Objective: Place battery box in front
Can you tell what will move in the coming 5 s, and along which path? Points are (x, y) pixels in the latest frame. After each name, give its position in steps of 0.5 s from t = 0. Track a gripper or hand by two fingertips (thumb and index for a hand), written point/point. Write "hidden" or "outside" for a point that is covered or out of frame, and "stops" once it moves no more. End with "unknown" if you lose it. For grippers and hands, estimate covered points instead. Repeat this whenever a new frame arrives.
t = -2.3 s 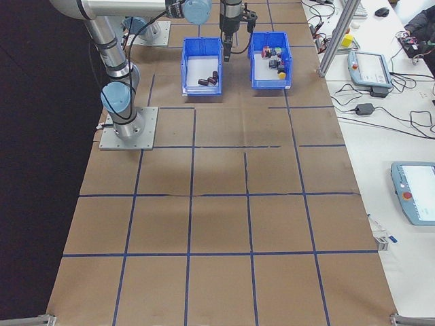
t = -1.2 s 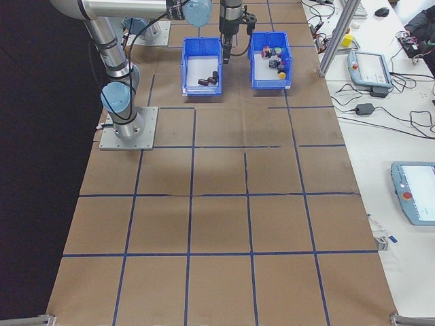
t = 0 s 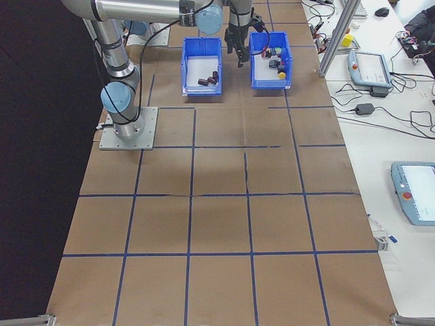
blue bin with coloured push buttons: (271, 60) (271, 60) (271, 60) (271, 60) (271, 60) (271, 60) (271, 60) (271, 60) (272, 61) (281, 68) (289, 74)
left gripper: outside outside outside outside outside outside (176, 48)/(194, 47) (176, 52)/(194, 51) (176, 57)/(192, 56) (177, 58)/(188, 57) (179, 59)/(184, 59)
right gripper: (230, 54)/(241, 67) (233, 56)/(247, 68) (235, 51)/(251, 60) (238, 46)/(255, 51) (240, 40)/(259, 41) (242, 45)/(260, 45) (243, 51)/(260, 51) (247, 52)/(259, 52) (253, 52)/(257, 52) (260, 58)/(264, 58) (267, 64)/(271, 64)

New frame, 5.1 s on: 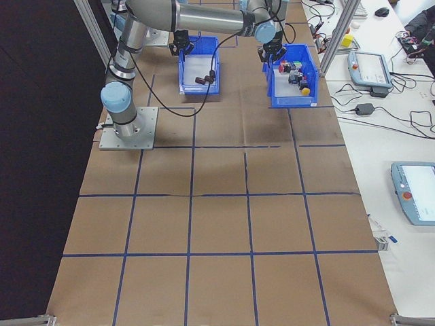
blue bin with dark cylindrical batteries: (199, 65) (212, 52) (226, 43) (242, 45) (259, 46) (270, 50) (272, 58) (272, 62) stops
blue bin with coloured push buttons: (291, 75) (285, 96) (279, 112) (270, 114) (262, 116) (256, 117) (254, 117) (246, 112) (236, 104) (225, 96) (216, 84)
left gripper: (179, 59)/(184, 59) (192, 44)/(196, 44) (206, 33)/(210, 33) (222, 35)/(226, 35) (238, 36)/(242, 36) (250, 40)/(254, 40) (252, 49)/(257, 49) (250, 46)/(257, 46) (245, 35)/(256, 35) (239, 24)/(256, 23) outside
right gripper: (268, 65)/(273, 65) (261, 84)/(266, 84) (254, 98)/(259, 98) (246, 100)/(250, 100) (238, 103)/(242, 103) (232, 104)/(236, 104) (230, 104)/(234, 104) (224, 98)/(228, 98) (215, 89)/(219, 89) (205, 80)/(209, 80) (197, 69)/(201, 69)

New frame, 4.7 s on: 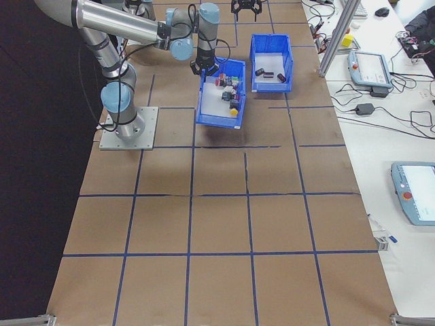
blue bin with coloured push buttons: (222, 93) (214, 80) (212, 75) stops
right gripper: (203, 77)/(207, 77) (194, 66)/(198, 66) (192, 63)/(196, 63) (191, 62)/(196, 62) (191, 61)/(201, 61) (191, 60)/(206, 60) (194, 58)/(212, 60) (208, 59)/(225, 65) (219, 58)/(232, 67) (224, 56)/(231, 66) (230, 55)/(231, 65)
human hand: outside outside outside (388, 16)/(381, 11) (391, 15)/(385, 10) (394, 13)/(388, 9) (397, 12)/(391, 7) outside outside outside outside

